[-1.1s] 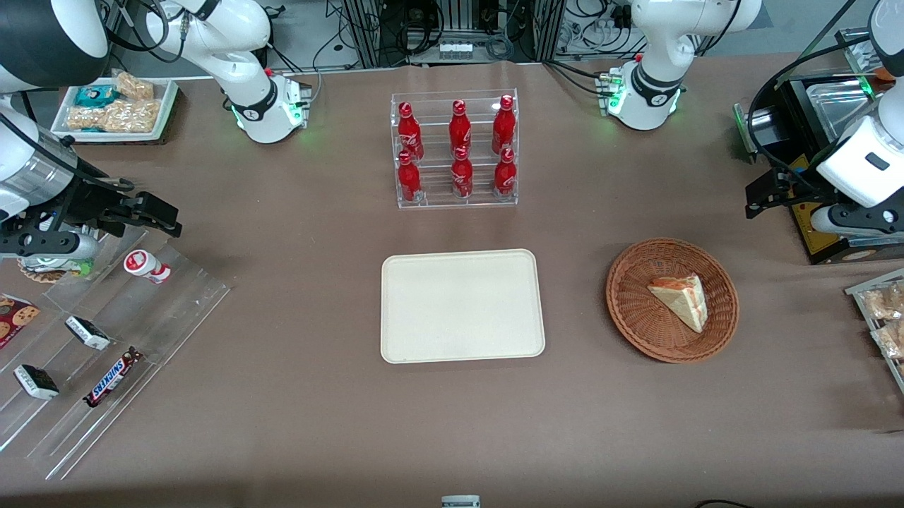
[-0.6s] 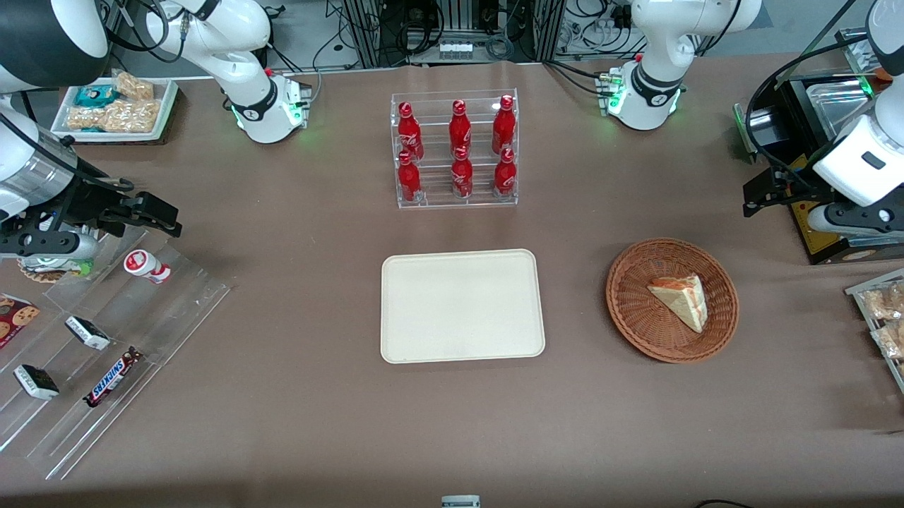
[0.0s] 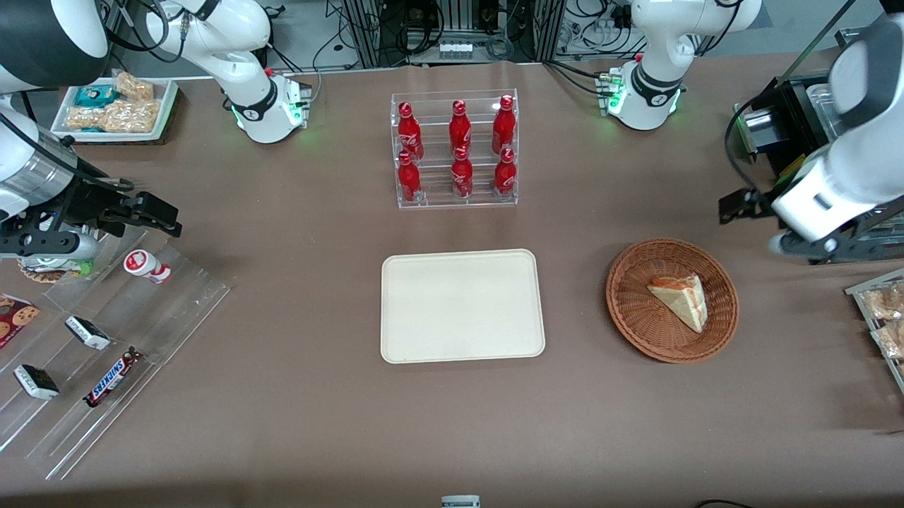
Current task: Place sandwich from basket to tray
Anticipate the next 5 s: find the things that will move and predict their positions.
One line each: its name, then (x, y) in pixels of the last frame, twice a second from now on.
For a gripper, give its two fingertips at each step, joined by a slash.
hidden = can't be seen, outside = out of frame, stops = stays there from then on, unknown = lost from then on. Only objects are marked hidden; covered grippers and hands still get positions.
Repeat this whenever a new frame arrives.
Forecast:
triangular sandwich: (682, 299) (682, 299) (682, 299) (682, 299) (662, 304) (587, 317) (484, 319) (475, 317) (466, 316) (459, 315) (459, 315)
gripper: (724, 219)/(778, 223) (687, 266)/(732, 269) (681, 288)/(715, 273) (677, 311)/(693, 284) (676, 299)/(686, 288) (587, 307)/(594, 303) (485, 302)/(491, 302) (461, 298)/(468, 297) (457, 308)/(491, 304) (547, 312)/(593, 297) (678, 287)/(729, 278)

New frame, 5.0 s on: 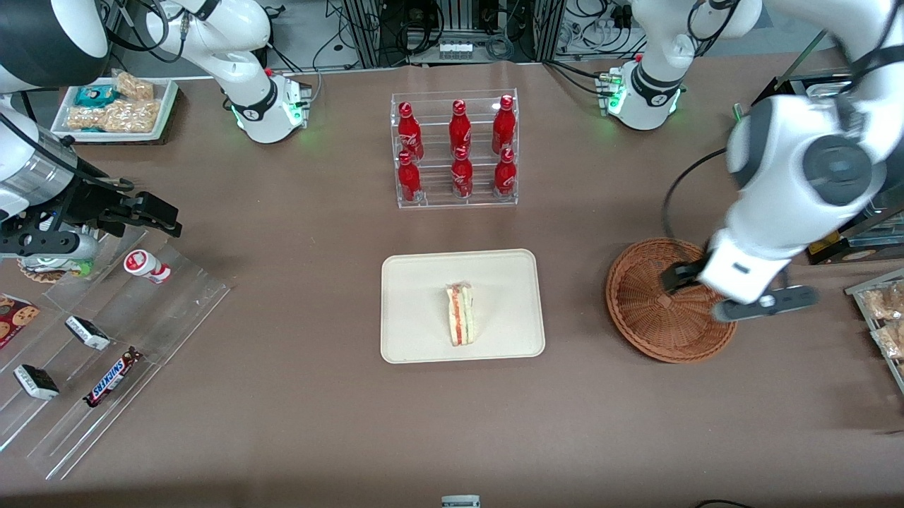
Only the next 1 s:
gripper: (668, 292)/(718, 282) (749, 246)/(806, 246) (793, 216)/(858, 221)

